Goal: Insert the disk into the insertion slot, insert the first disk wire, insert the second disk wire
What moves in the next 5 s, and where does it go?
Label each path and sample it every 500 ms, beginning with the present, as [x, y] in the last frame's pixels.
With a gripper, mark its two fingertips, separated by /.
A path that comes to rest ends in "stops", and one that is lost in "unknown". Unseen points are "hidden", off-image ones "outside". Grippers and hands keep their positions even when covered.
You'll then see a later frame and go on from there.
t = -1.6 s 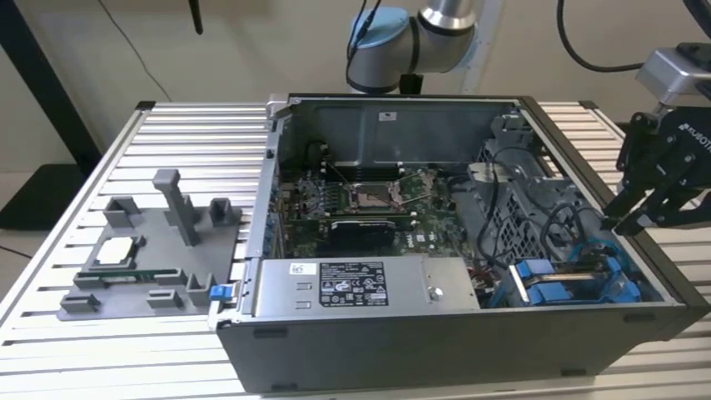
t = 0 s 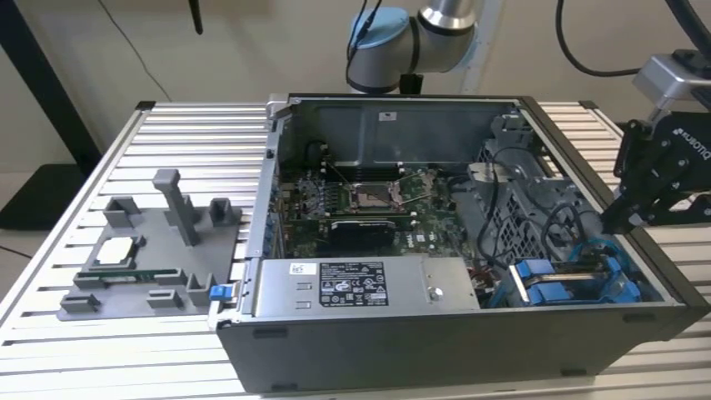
gripper: [601, 188]/[642, 251] [601, 188]/[641, 251] [600, 187]/[639, 250] [608, 220]/[610, 224] [608, 222]/[608, 222] [608, 222]/[608, 222] [608, 222]/[608, 222] [610, 220]/[610, 220] [613, 213]/[613, 213] [616, 204]/[616, 204] [618, 196]/[618, 196]

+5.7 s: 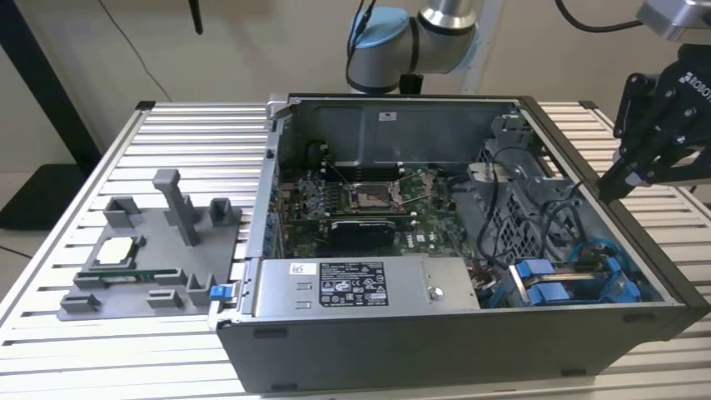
black disk power cable: [560, 211] [553, 209] [548, 210] [543, 213] [540, 217] [540, 219] [539, 221] stops
gripper: [609, 190]/[609, 190] [592, 191]/[592, 191] [577, 194]/[577, 194] [568, 200]/[568, 200] [565, 208]/[565, 208] [564, 216]/[564, 216] [563, 222]/[563, 222] stops

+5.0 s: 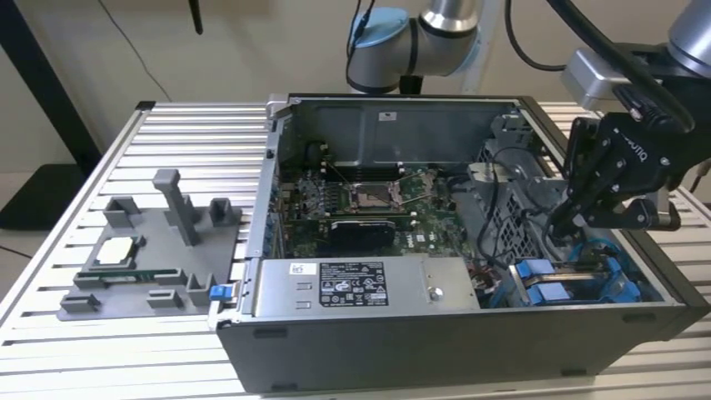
gripper: [560, 227]/[560, 227] [561, 231]/[561, 231] [561, 235]/[561, 235] [566, 242]/[566, 242] [571, 246]/[571, 246] [571, 246]/[571, 246] [573, 248]/[573, 248] [576, 250]/[576, 250] stops

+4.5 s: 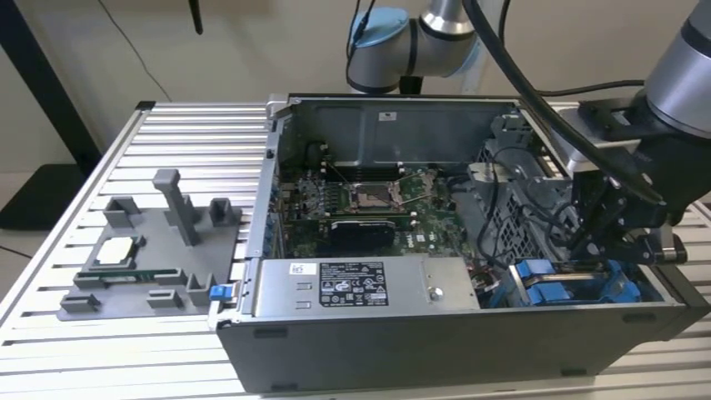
gripper: [578, 251]/[578, 251] [578, 252]/[578, 252] [576, 253]/[576, 253] [575, 254]/[575, 254] [574, 254]/[574, 254] [573, 255]/[573, 255] [571, 258]/[571, 258] [559, 223]/[592, 288] [565, 210]/[602, 280] [572, 200]/[611, 270] [573, 198]/[612, 268]

